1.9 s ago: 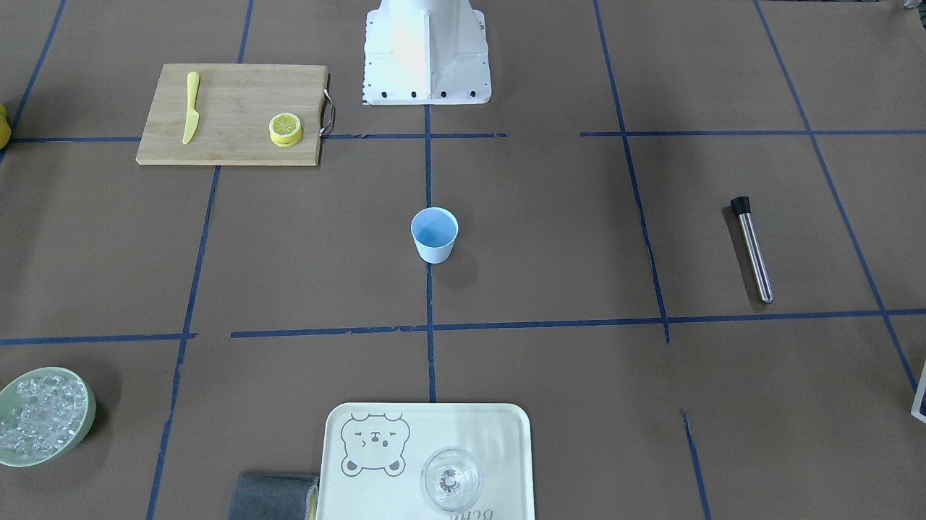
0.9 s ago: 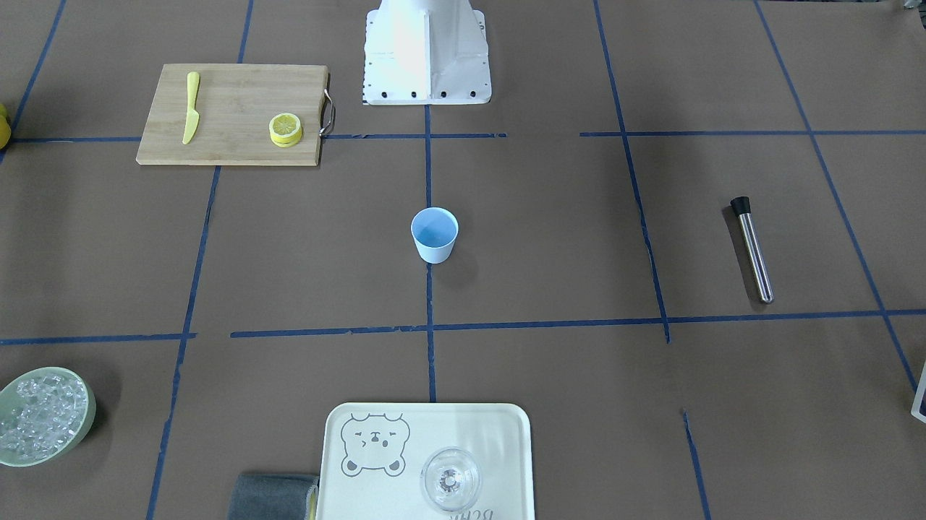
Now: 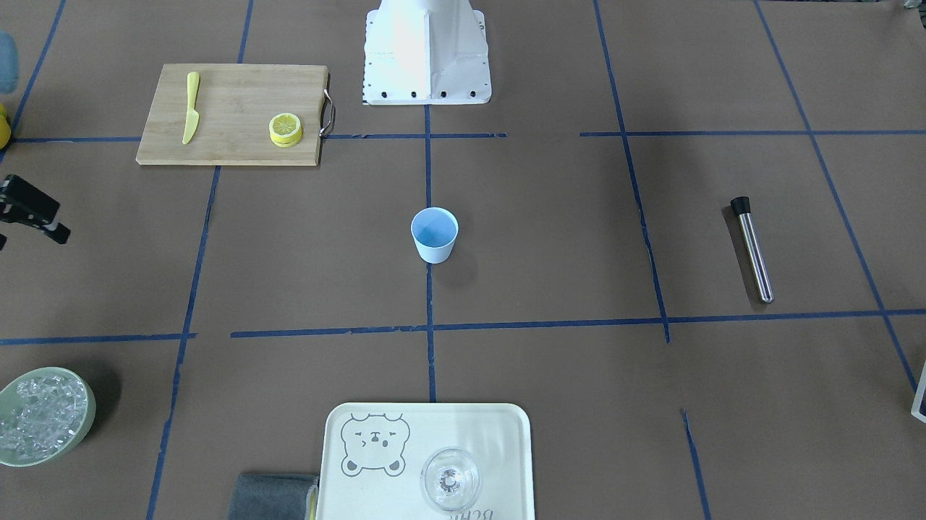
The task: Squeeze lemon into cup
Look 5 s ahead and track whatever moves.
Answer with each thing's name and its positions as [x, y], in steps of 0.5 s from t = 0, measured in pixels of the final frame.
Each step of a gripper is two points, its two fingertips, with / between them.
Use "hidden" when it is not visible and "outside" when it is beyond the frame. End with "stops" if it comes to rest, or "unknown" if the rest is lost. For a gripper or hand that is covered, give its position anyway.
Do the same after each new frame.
robot's right gripper: [59, 238]/outside [174, 200]/[121, 202] [260, 157]/[211, 159] [306, 137]/[260, 139] [304, 127]/[259, 129] stops

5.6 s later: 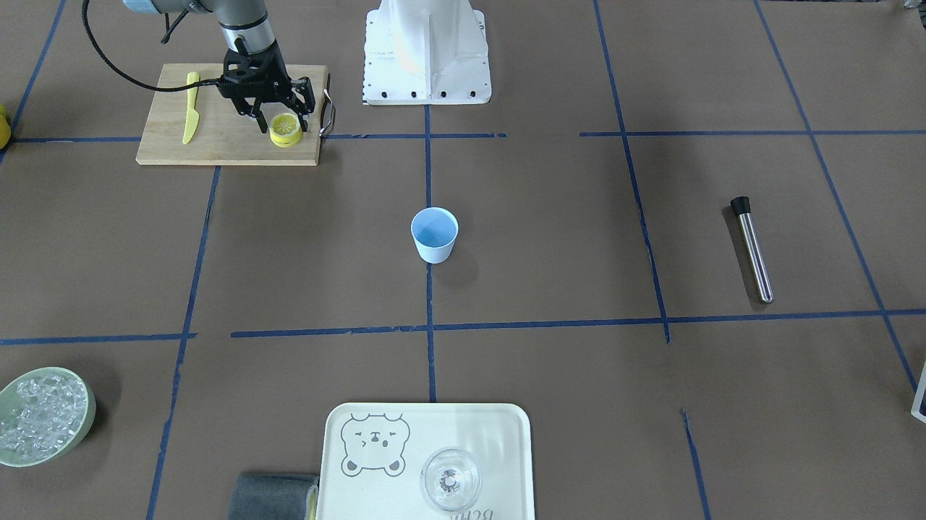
yellow lemon slice: [285, 127] [285, 127] [285, 127] [284, 127] [283, 127] [281, 127] [273, 126] [264, 126] [313, 141] [370, 158] [410, 189]
robot's right gripper: [302, 131]/[265, 132] [302, 131]/[264, 132] [302, 131]/[265, 132] [299, 133]/[269, 134] [299, 133]/[269, 134] [298, 133]/[268, 134] [296, 131]/[266, 132] [282, 132]/[251, 131] [330, 128]/[296, 125] [394, 158]/[361, 155] [435, 206]/[402, 203]

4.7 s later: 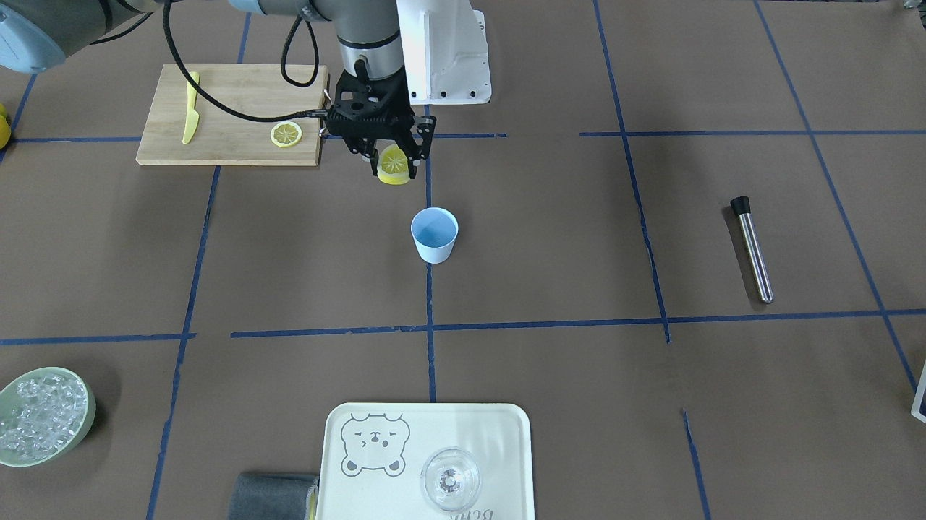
yellow lemon slice: [392, 165] [421, 205] [433, 220] [441, 229] [438, 233] stops
robot's left gripper: outside outside outside outside outside outside outside outside/[918, 196] [878, 198]/[823, 193] [855, 201]/[798, 201] [837, 235]/[785, 234]
robot's right gripper: [410, 176]/[378, 173] [441, 219]/[408, 215] [453, 236]/[420, 232] [458, 234]/[423, 230] [454, 231]/[420, 227] [452, 230]/[415, 225] [454, 223]/[411, 217] [422, 221]/[368, 217] [325, 229]/[267, 230] [206, 245]/[141, 252] [78, 237]/[10, 252]

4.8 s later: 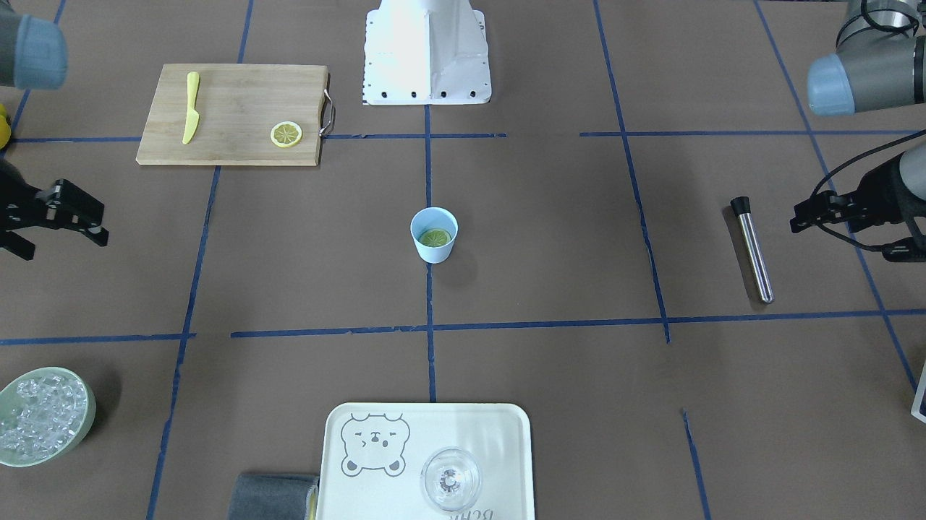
steel muddler with black tip: [752, 248] [752, 248] [752, 248] [752, 248] [752, 248] [752, 248] [767, 252] [784, 256] [802, 260] [789, 246] [767, 226]
robot's left gripper: [848, 225]/[794, 225] [820, 245]/[771, 243] [791, 249]/[743, 245] [784, 254]/[738, 249] [779, 253]/[734, 249] [777, 253]/[732, 248] [758, 253]/[740, 251] [763, 255]/[749, 253] [796, 260]/[779, 258] [830, 253]/[808, 252] [799, 227]/[776, 227]
robot's right gripper: [108, 241]/[40, 253] [59, 235]/outside [48, 235]/outside [47, 235]/outside [43, 235]/outside [42, 235]/outside [44, 232]/outside [47, 226]/outside [49, 223]/outside [48, 218]/outside [47, 215]/outside

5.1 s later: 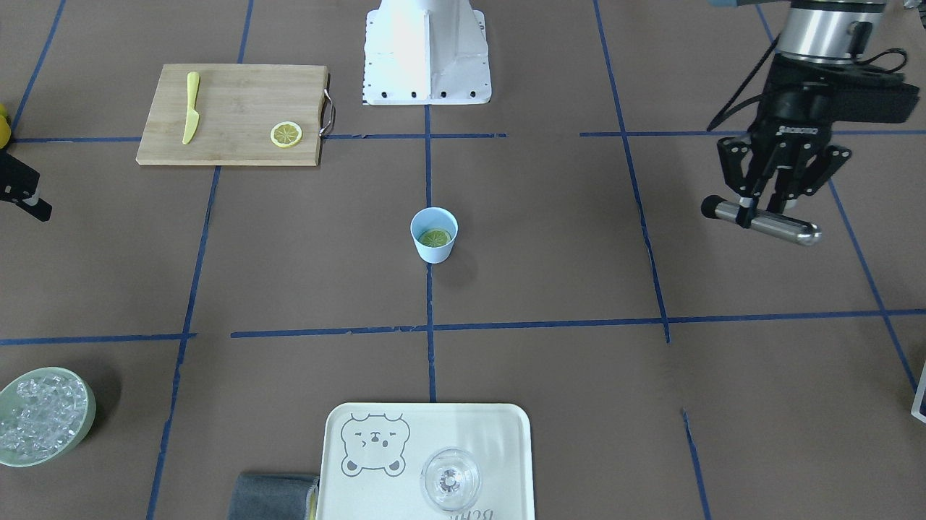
steel muddler with black tip: [761, 221] [652, 201] [544, 180] [479, 186] [433, 202] [429, 202] [425, 202] [428, 208] [434, 216] stops
robot's left gripper: [770, 228]/[748, 227] [661, 219]/[640, 217] [558, 193]/[537, 189] [472, 193]/[453, 189] [443, 211]/[424, 207] [441, 219]/[423, 214] [434, 212]/[416, 207] [434, 213]/[417, 208] [442, 224]/[425, 220] stops
robot's right gripper: [46, 215]/outside [46, 216]/outside [45, 217]/outside [40, 217]/outside [31, 217]/outside stops

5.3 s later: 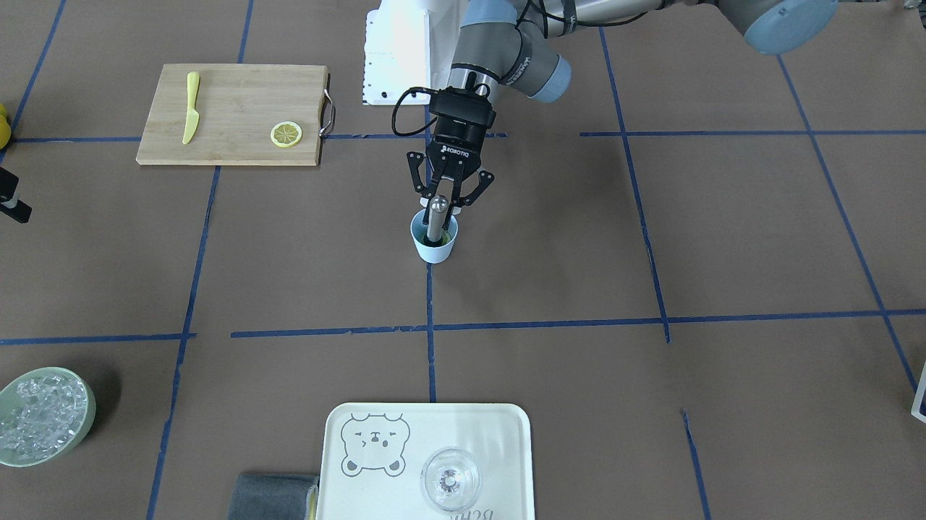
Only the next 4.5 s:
steel muddler with black tip: [435, 221] [427, 206] [454, 204] [488, 204] [554, 206] [643, 210] [732, 214] [756, 213] [758, 211] [758, 229]
robot's left gripper: [444, 231]/[428, 227] [437, 219]/[421, 214] [444, 201]/[426, 193] [481, 212]/[463, 201] [574, 228]/[554, 218] [693, 235]/[674, 231] [746, 217]/[728, 215] [774, 207]/[757, 208] [765, 213]/[749, 214] [765, 232]/[750, 233]
robot's right gripper: [25, 216]/outside [22, 216]/outside outside outside outside outside outside outside stops

